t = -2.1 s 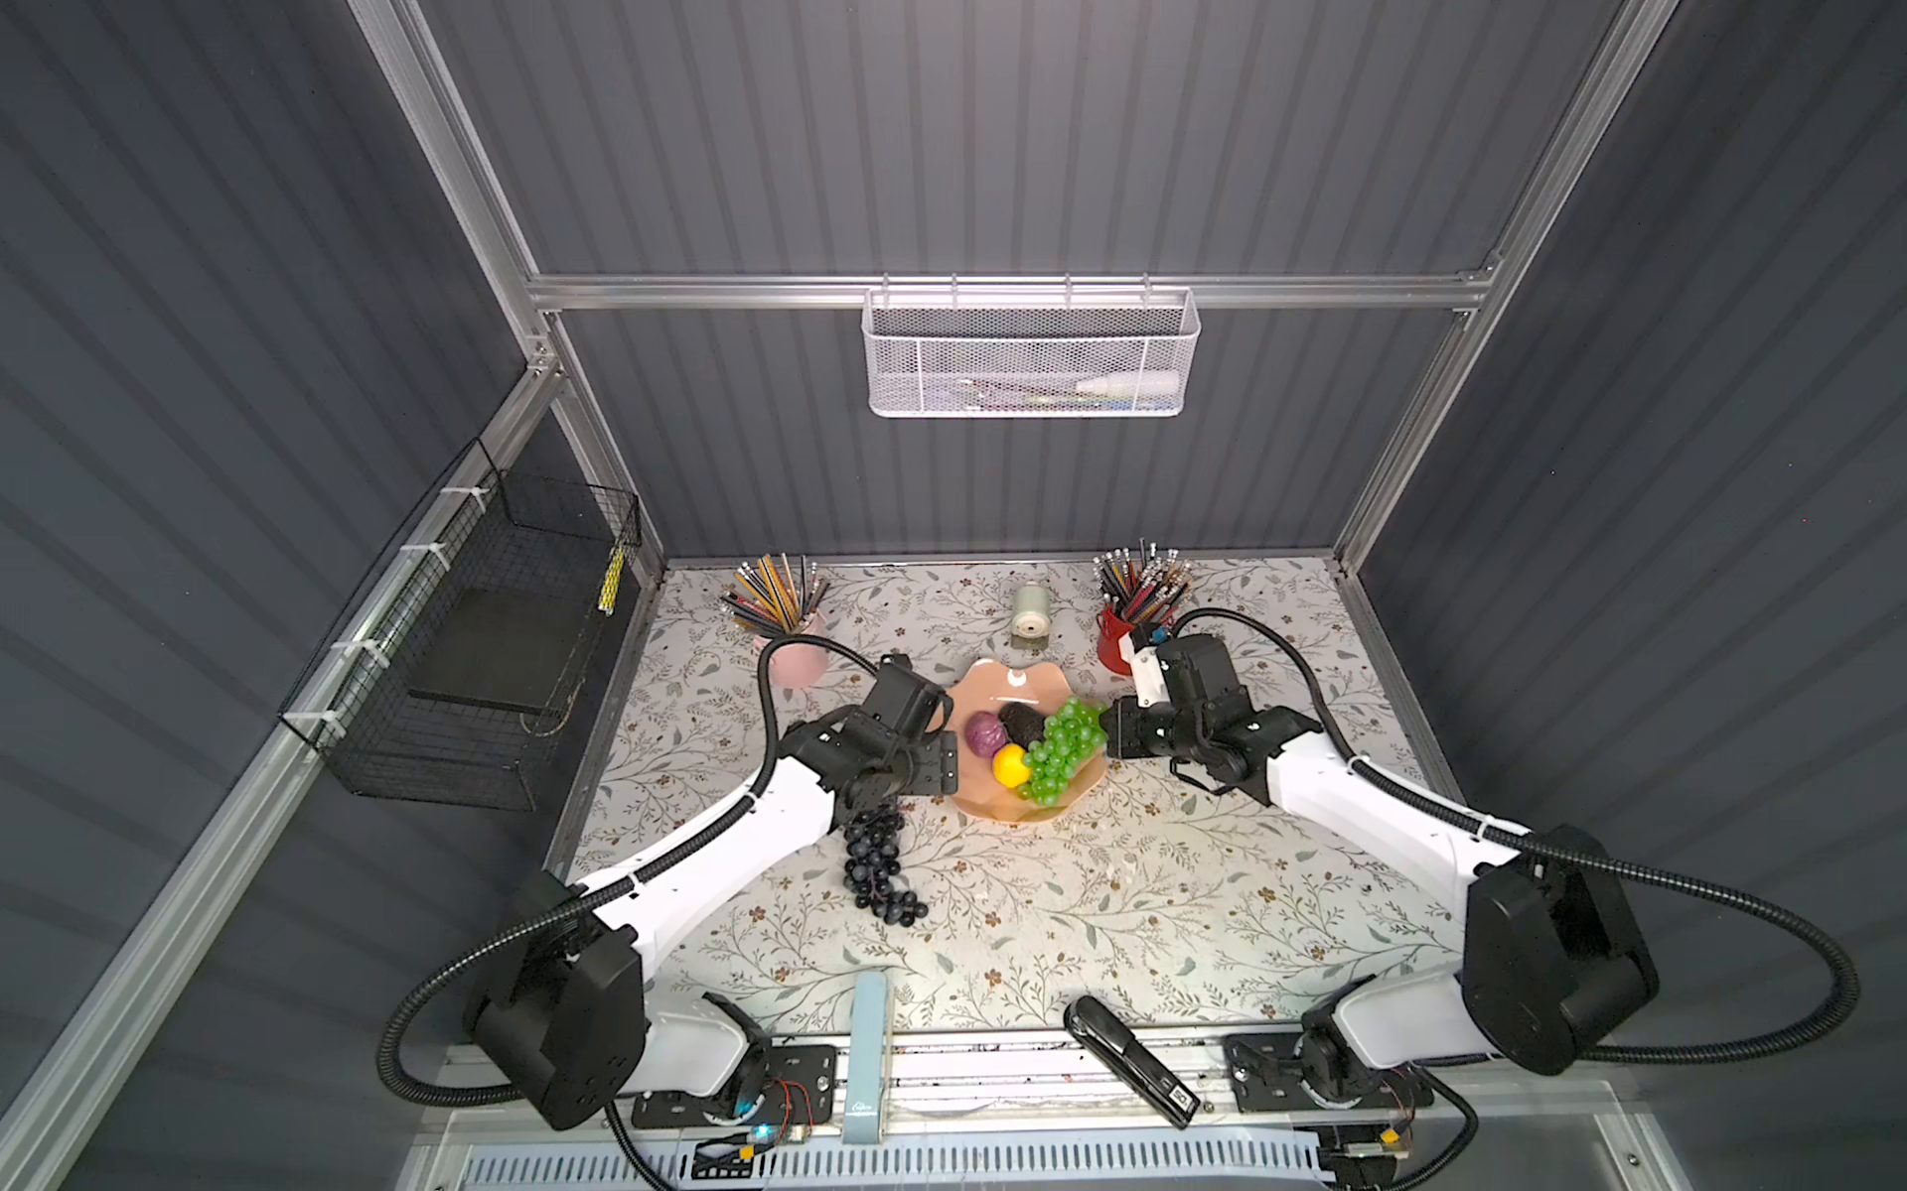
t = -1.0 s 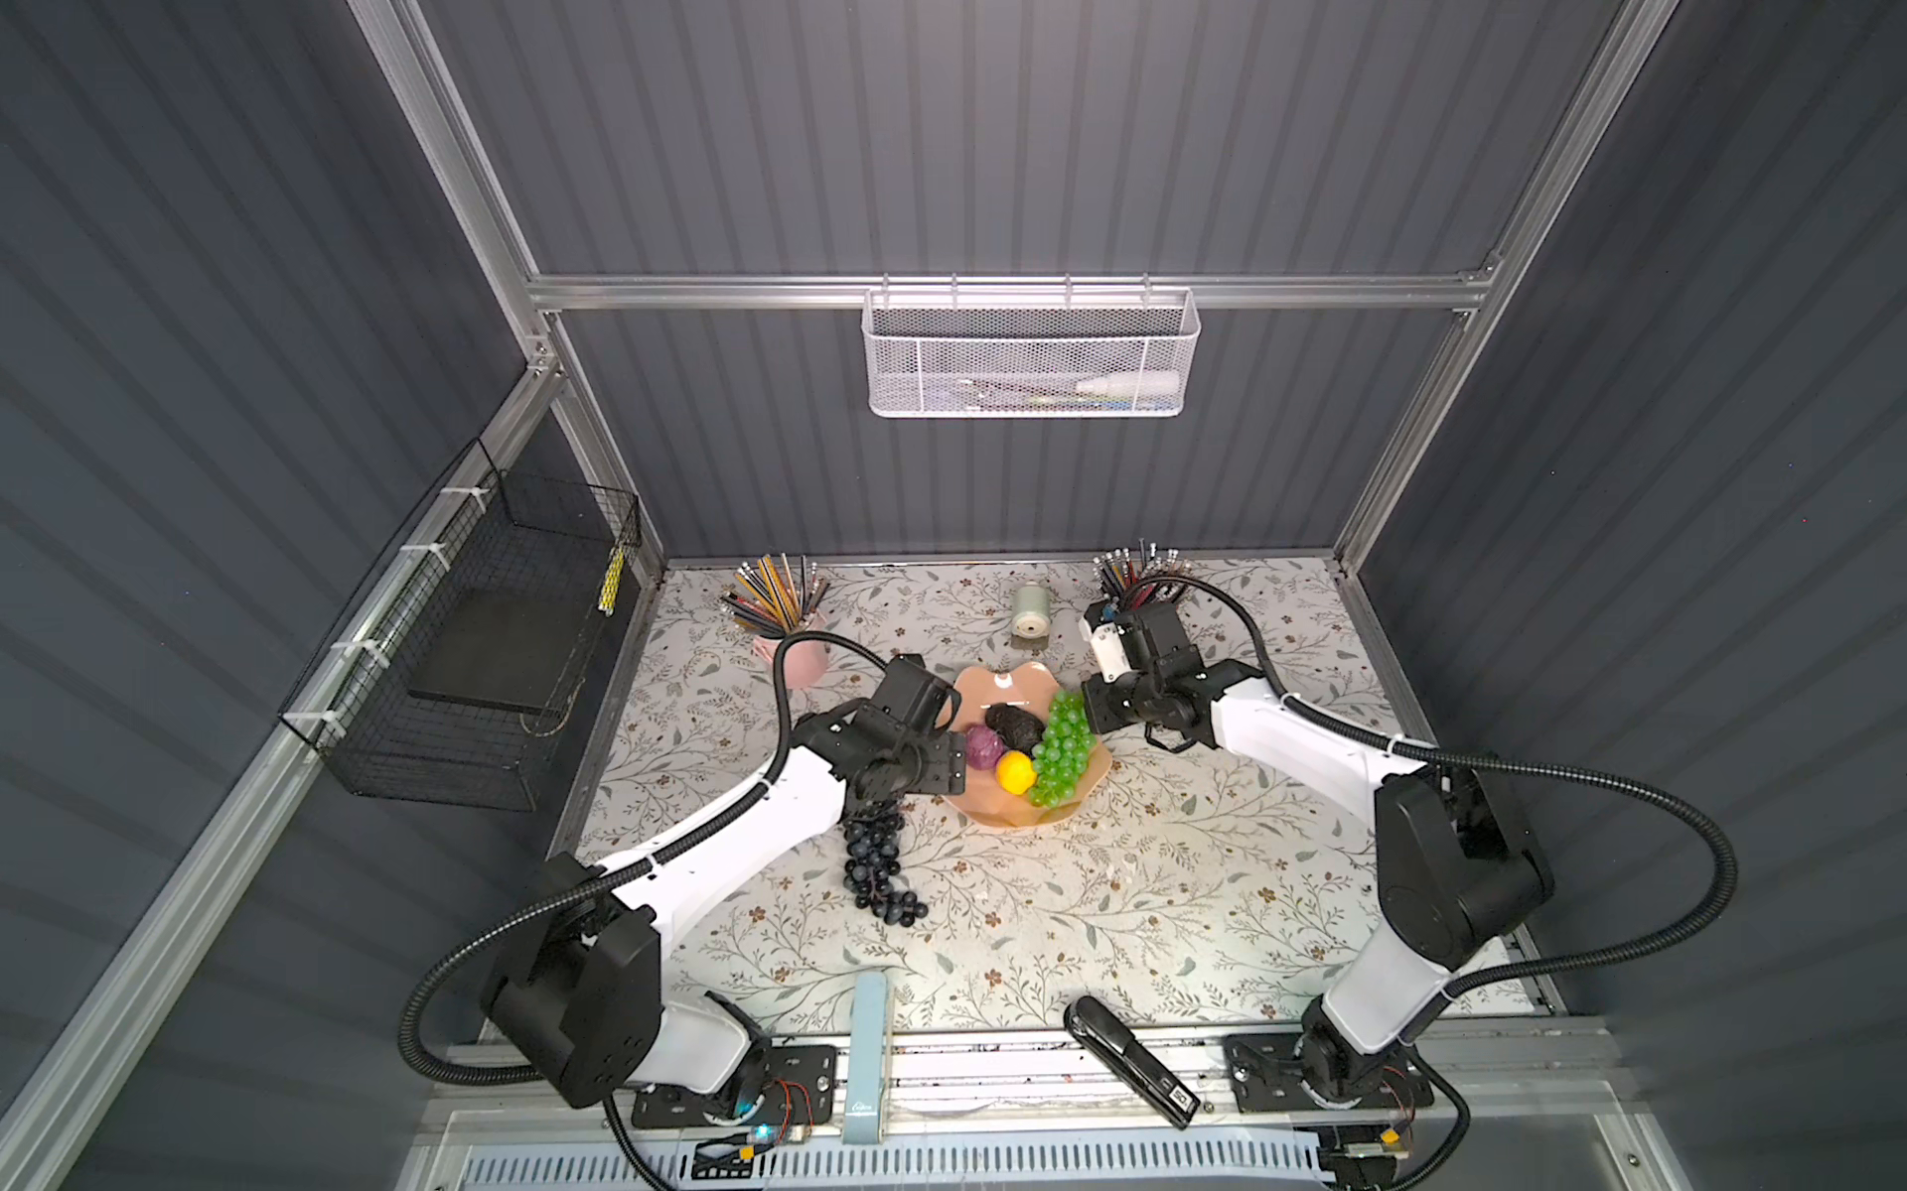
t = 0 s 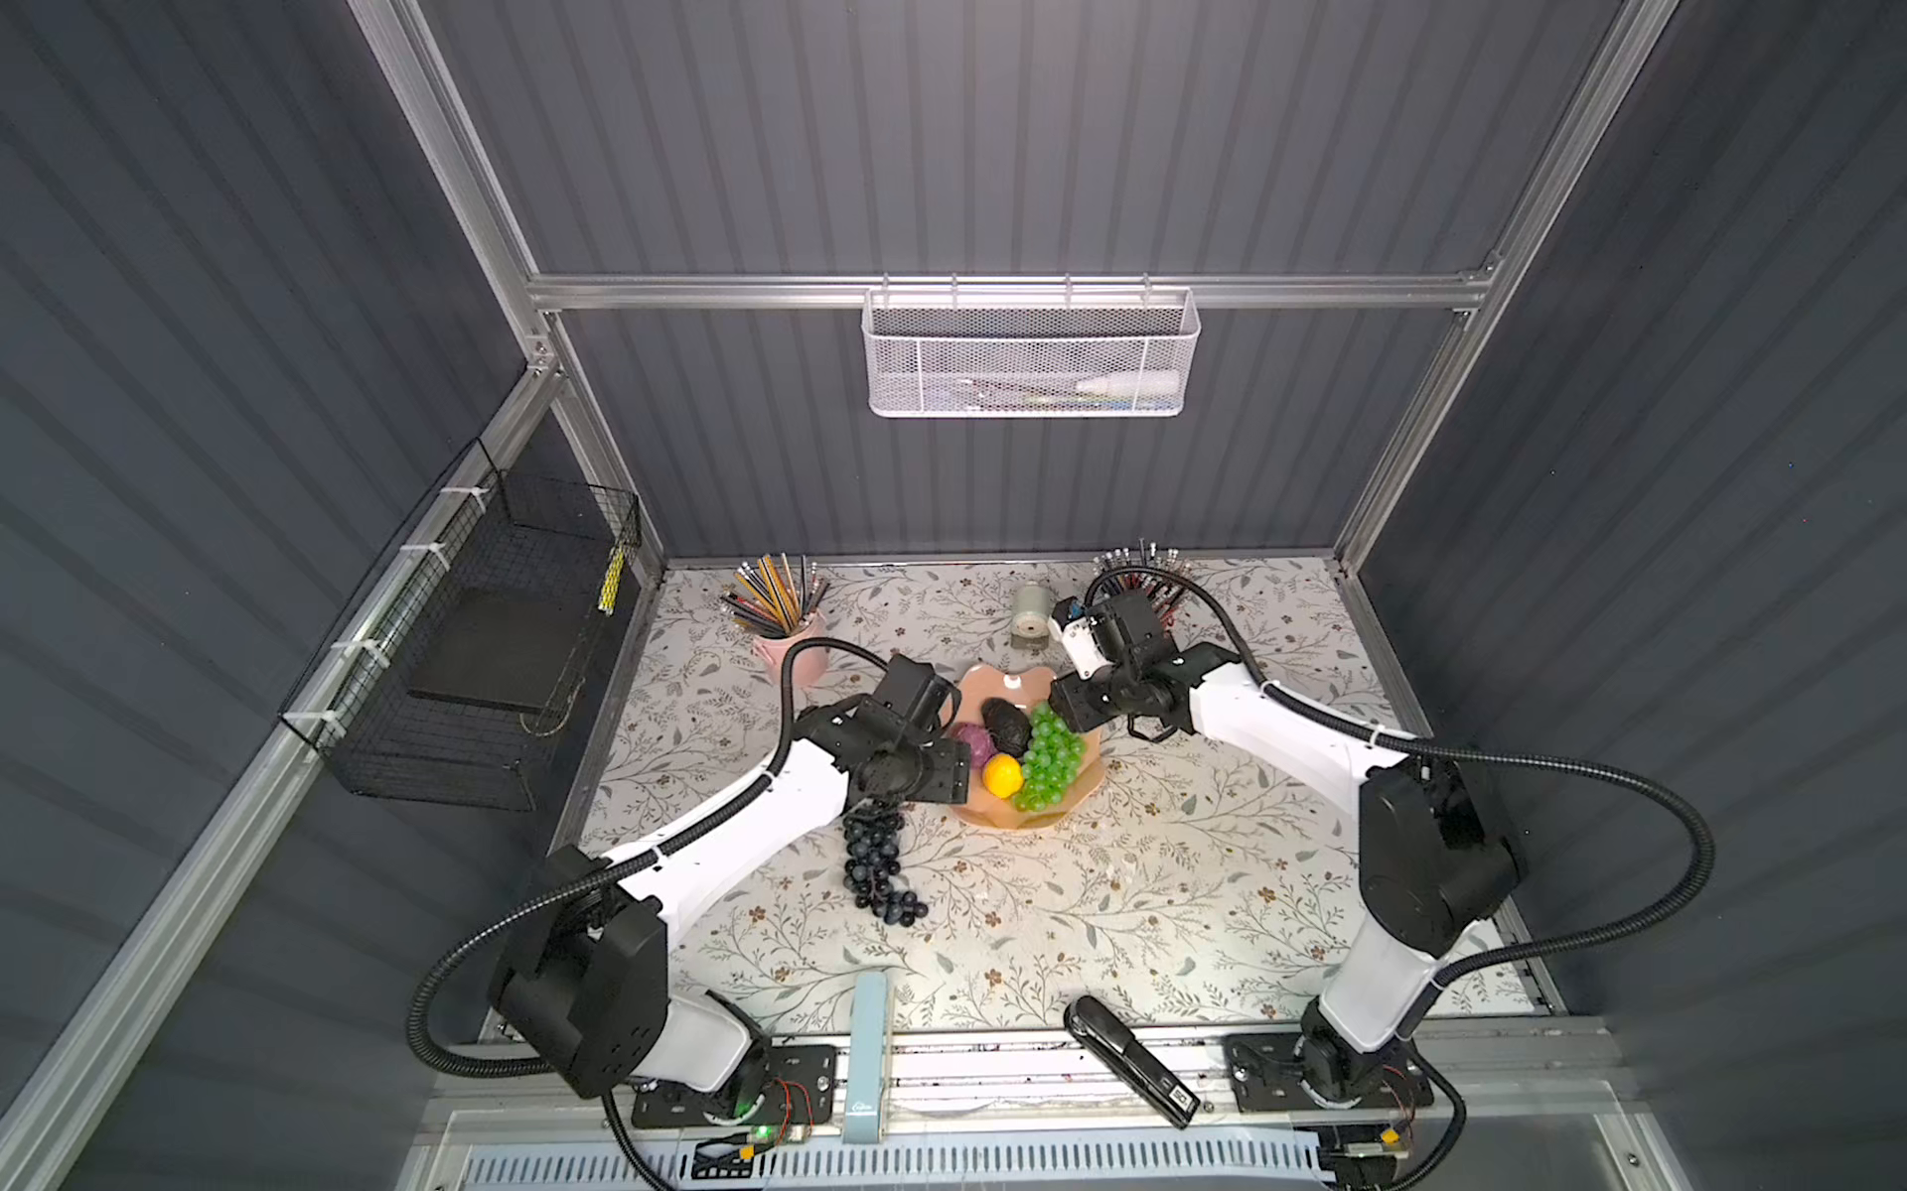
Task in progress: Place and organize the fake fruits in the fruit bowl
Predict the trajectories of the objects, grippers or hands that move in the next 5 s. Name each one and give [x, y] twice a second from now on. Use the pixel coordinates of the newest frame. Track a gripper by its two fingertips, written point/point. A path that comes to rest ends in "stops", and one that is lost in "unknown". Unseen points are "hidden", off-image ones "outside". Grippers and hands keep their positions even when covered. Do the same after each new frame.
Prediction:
black grape bunch: [879, 860] [879, 860] [879, 860] [879, 860] [879, 860] [879, 860] [879, 860] [879, 860] [880, 857] [887, 825] [918, 762]
left gripper: [971, 795]/[971, 756] [906, 804]/[906, 762] [889, 799]/[886, 765] [894, 798]/[892, 768] [897, 798]/[894, 774] [902, 781]/[897, 761] [905, 774]/[900, 756] [900, 793]/[898, 777] [897, 788]/[894, 776] [900, 760]/[897, 751] [921, 714]/[919, 705]
right gripper: [1064, 727]/[1049, 691] [1079, 747]/[1061, 712] [1061, 780]/[1051, 741] [1051, 784]/[1042, 747] [1043, 786]/[1034, 747] [1036, 788]/[1026, 752] [1030, 788]/[1018, 756] [1028, 786]/[1016, 753] [1030, 788]/[1018, 756] [1040, 792]/[1029, 757] [1054, 792]/[1045, 753]

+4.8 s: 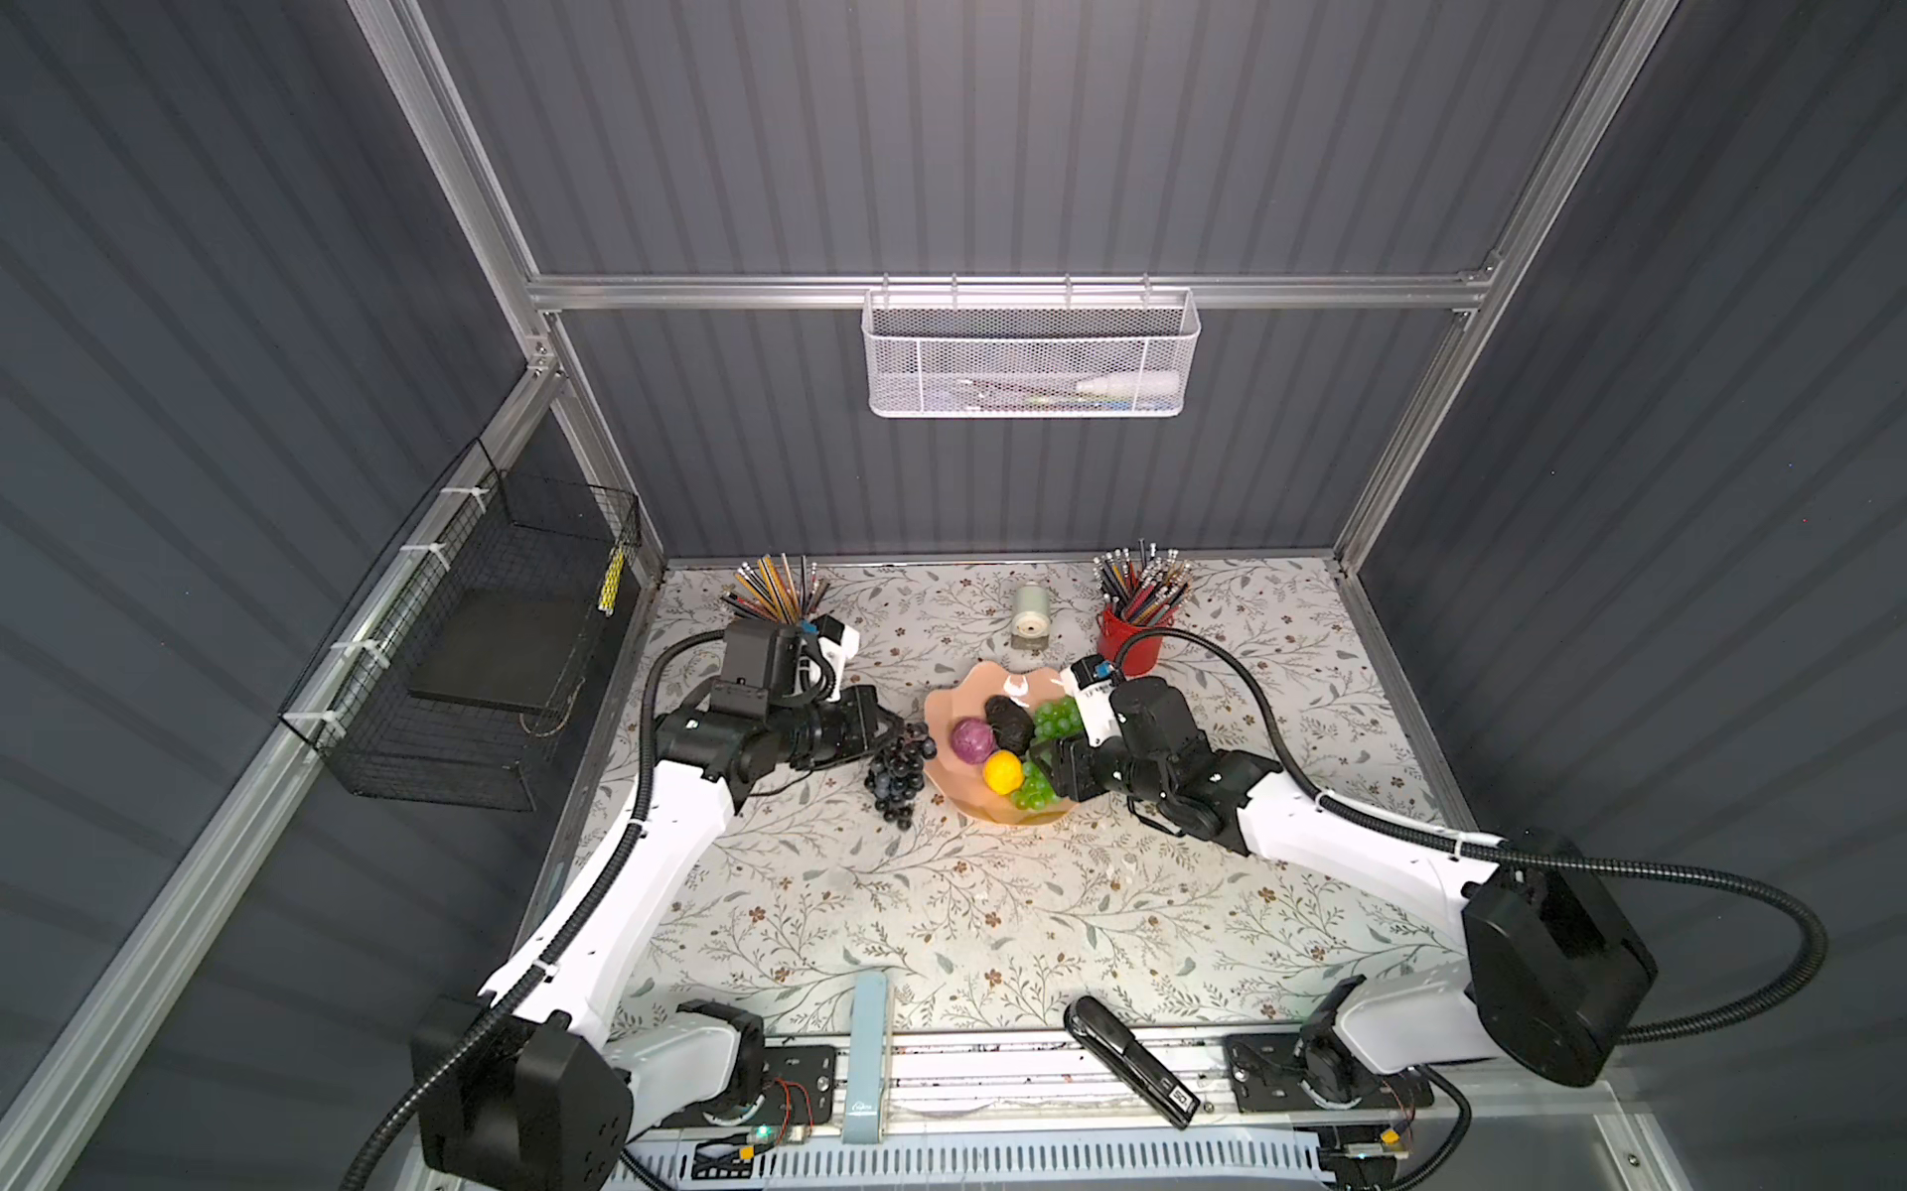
black grape bunch: [897, 771] [959, 744] [995, 759] [977, 765] [975, 761] [973, 754] [966, 747] [954, 747] stops
left gripper: [906, 727]/[903, 718] [950, 688]/[950, 679] [989, 712]/[989, 703] [980, 724]/[980, 715] [961, 725]/[961, 717] [949, 720]/[949, 711] [941, 707]/[941, 699] [939, 699]/[939, 690] [953, 697]/[953, 688] [971, 693]/[971, 682] [985, 691]/[985, 679]
right gripper: [1052, 792]/[1043, 753] [1058, 792]/[1049, 753] [1061, 795]/[1049, 756] [1064, 795]/[1049, 756] [1064, 795]/[1049, 756] [1060, 795]/[1045, 758] [1035, 789]/[1022, 755] [1005, 786]/[994, 752] [998, 792]/[989, 756] [1016, 794]/[1003, 756] [1025, 795]/[1010, 756]

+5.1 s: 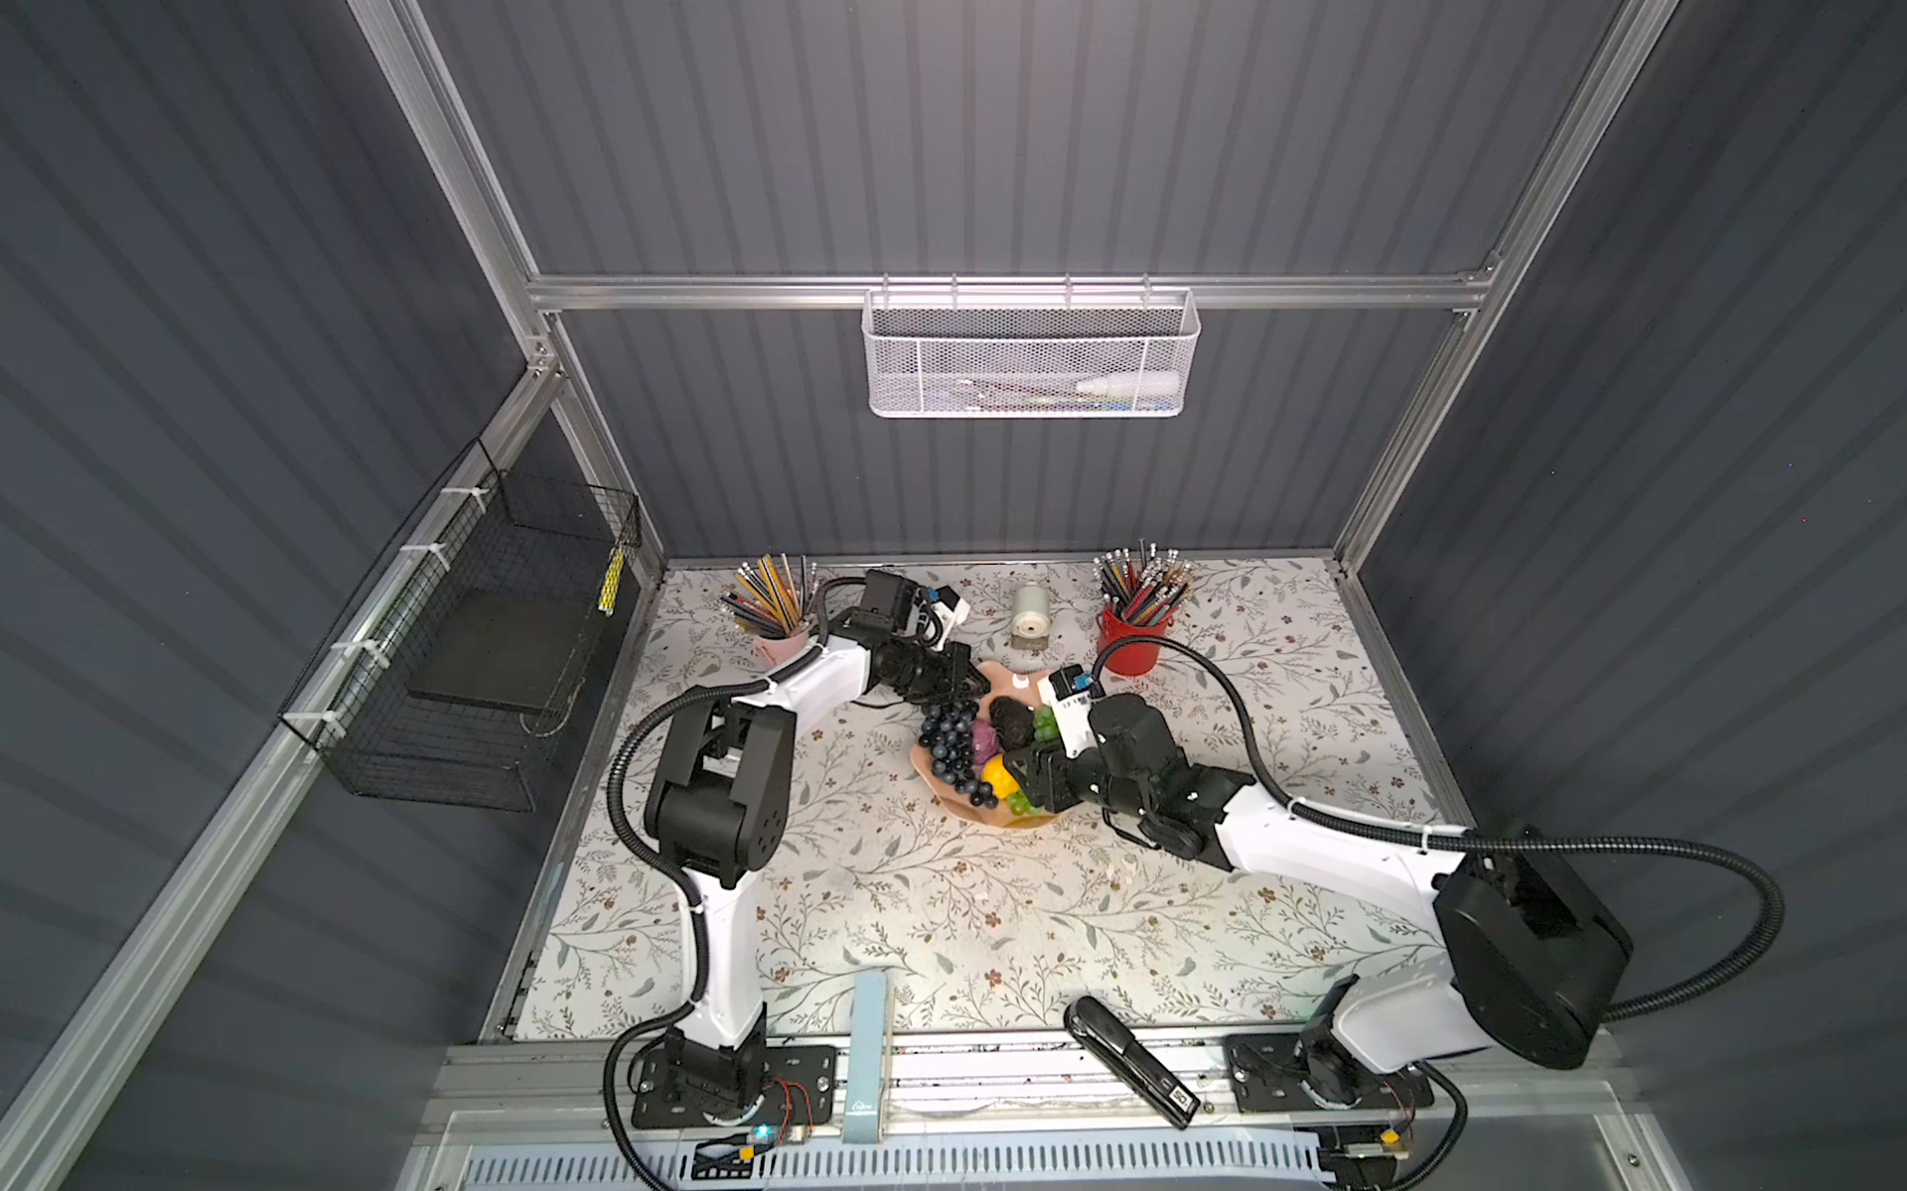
left gripper: [986, 691]/[986, 679] [1001, 676]/[995, 661] [962, 664]/[957, 646] [944, 705]/[942, 681] [942, 726]/[942, 699] [950, 729]/[950, 702] [956, 724]/[956, 697] [962, 700]/[957, 673] [970, 705]/[966, 678] [971, 698]/[967, 666] [948, 685]/[948, 643]
right gripper: [1025, 795]/[1010, 756] [1031, 798]/[1016, 759] [1043, 798]/[1028, 759] [1047, 800]/[1032, 761] [1047, 801]/[1032, 762] [1046, 804]/[1031, 765] [1046, 804]/[1031, 765] [1049, 798]/[1034, 756] [1051, 798]/[1036, 756] [1058, 795]/[1045, 751] [1088, 774]/[1076, 727]

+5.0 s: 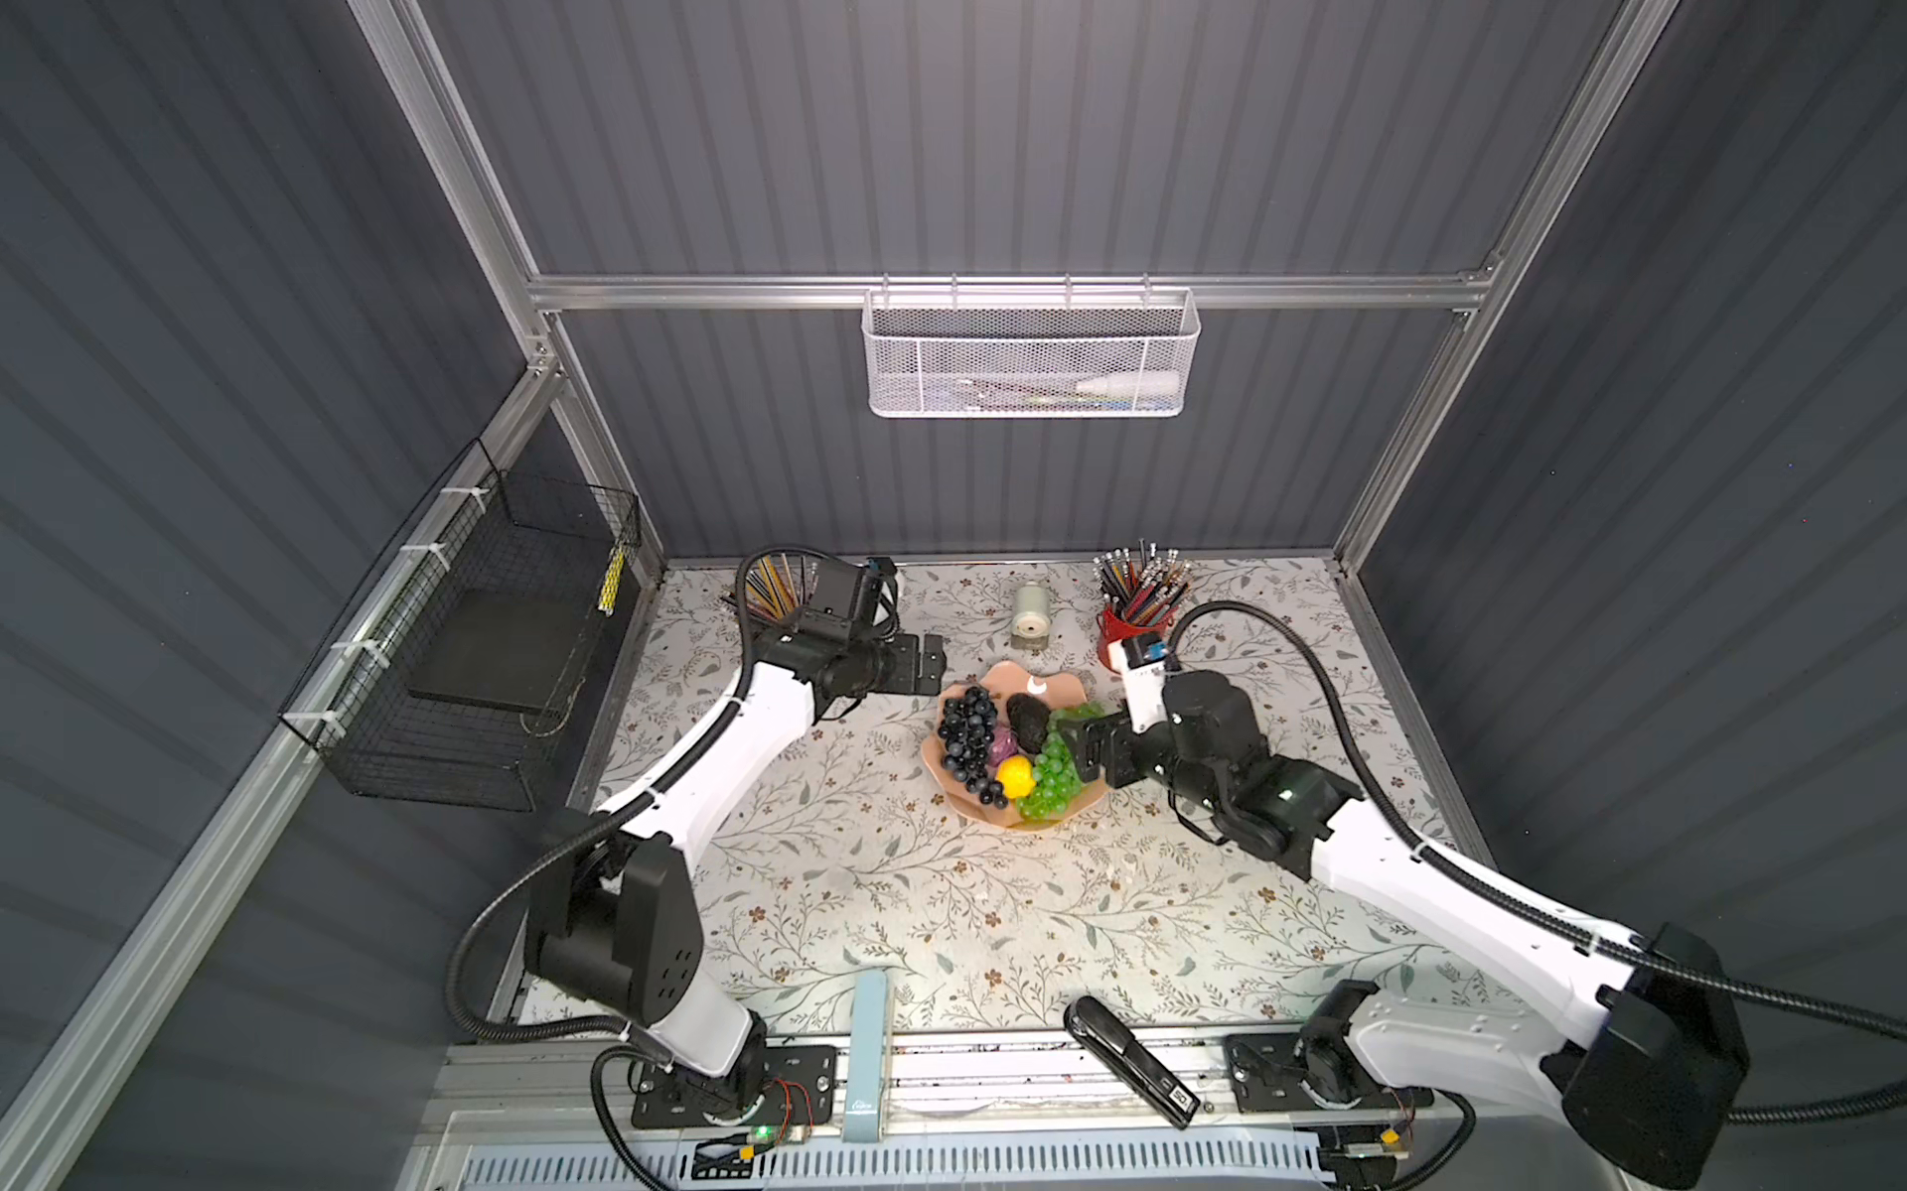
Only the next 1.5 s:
left gripper: [948, 685]/[948, 643] [846, 747]/[846, 706] [819, 792]/[819, 747] [828, 774]/[828, 729]
right gripper: [1088, 774]/[1076, 727] [1201, 709]/[1189, 643] [1234, 783]/[1243, 732] [1231, 756]/[1240, 706]

